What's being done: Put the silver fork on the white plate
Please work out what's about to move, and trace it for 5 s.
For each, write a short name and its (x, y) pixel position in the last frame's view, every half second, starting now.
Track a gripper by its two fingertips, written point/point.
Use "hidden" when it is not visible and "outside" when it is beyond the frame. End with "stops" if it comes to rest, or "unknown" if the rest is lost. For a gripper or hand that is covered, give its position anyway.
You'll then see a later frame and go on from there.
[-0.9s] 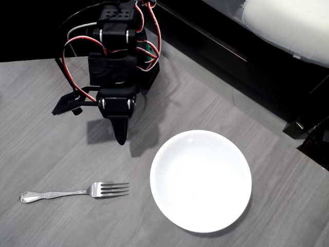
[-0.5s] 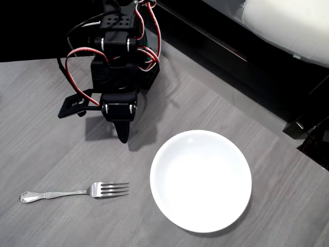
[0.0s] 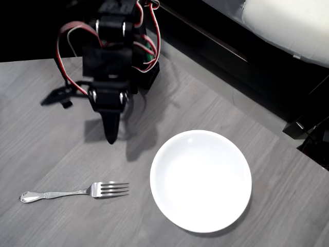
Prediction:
silver fork: (74, 192) (74, 192) (74, 192) (74, 192) (74, 192) (74, 192) (74, 192) (73, 190) (89, 186) (116, 180) (143, 174)
gripper: (113, 143)/(113, 143) (95, 155)/(95, 155) (81, 169)/(77, 180) (96, 172)/(95, 186) (94, 182)/(94, 201) (96, 181)/(95, 200) (97, 183)/(97, 201) (98, 183)/(98, 191) (97, 182)/(97, 190) (102, 174)/(103, 182) (159, 159)/(162, 167)

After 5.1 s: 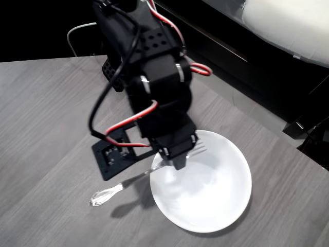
silver fork: (148, 173) (162, 178) (144, 180) (137, 181) (137, 181) (137, 181) (136, 181) (135, 180) (166, 173) (173, 171) (173, 171)
gripper: (170, 157)/(174, 165) (188, 164)/(192, 171) (191, 172)/(192, 173) (196, 176)/(197, 178) (217, 172)/(219, 176) (184, 165)/(185, 165) (166, 164)/(166, 165) (176, 173)/(177, 173) (186, 175)/(186, 176) (185, 172)/(185, 172) (145, 136)/(145, 136)

